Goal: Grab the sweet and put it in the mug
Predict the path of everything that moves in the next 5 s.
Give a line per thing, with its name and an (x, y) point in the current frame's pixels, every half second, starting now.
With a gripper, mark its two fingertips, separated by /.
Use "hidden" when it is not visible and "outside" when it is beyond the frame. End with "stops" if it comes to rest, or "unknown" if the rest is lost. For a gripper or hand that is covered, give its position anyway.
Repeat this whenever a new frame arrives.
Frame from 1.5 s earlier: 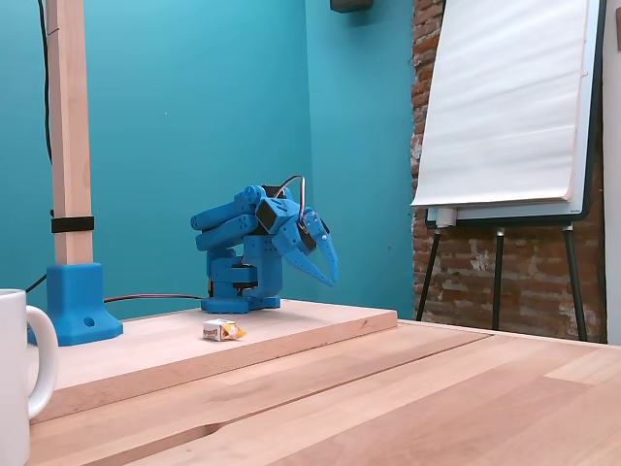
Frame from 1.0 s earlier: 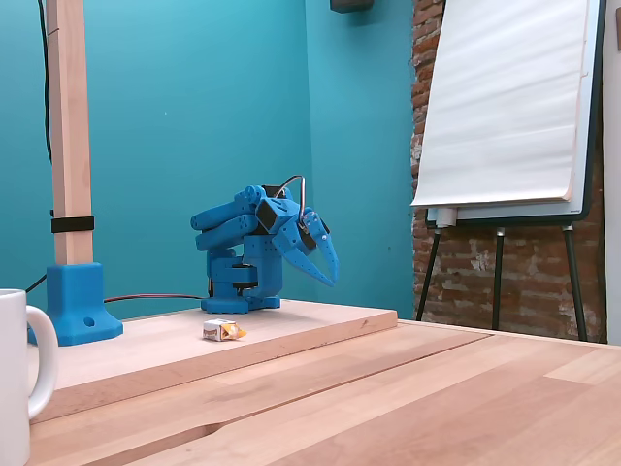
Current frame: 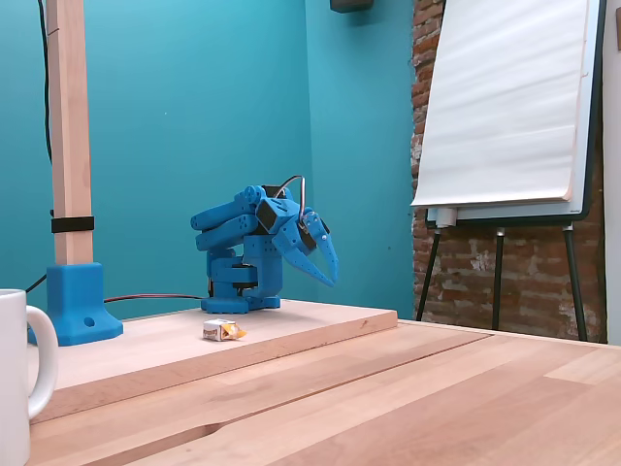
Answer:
blue robot gripper: (332, 285)/(336, 282) (308, 270)/(312, 267) (285, 255)/(289, 252) (261, 240)/(266, 238) (235, 260)/(240, 257) (208, 279)/(215, 277) (201, 293)/(212, 290) (208, 299)/(230, 297) (206, 307)/(234, 305) (204, 311)/(233, 309) (204, 324)/(233, 320)

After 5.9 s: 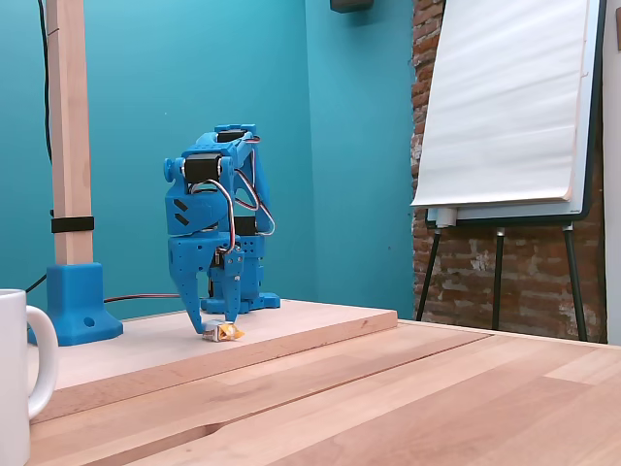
white and orange wrapped sweet: (222, 330) (222, 330) (218, 331) (215, 331) (188, 232) (129, 143) (83, 135) (37, 127) (6, 98) hidden hidden
blue robot gripper: (200, 333)/(230, 326) (201, 334)/(230, 327) (199, 341)/(230, 333) (199, 341)/(224, 333) (173, 239)/(198, 241) (112, 147)/(135, 145) (69, 141)/(83, 133) (26, 135)/(31, 121) (0, 110)/(0, 89) outside outside

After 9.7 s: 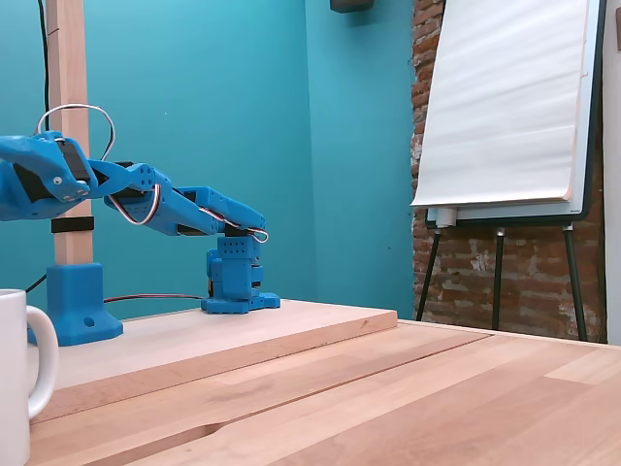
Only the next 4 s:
blue robot gripper: outside (0, 193)/(0, 188) (133, 222)/(138, 217) (266, 251)/(276, 246) (295, 279)/(302, 275) (311, 288)/(316, 284) (321, 290)/(326, 286) (329, 289)/(334, 285) (338, 288)/(342, 284)

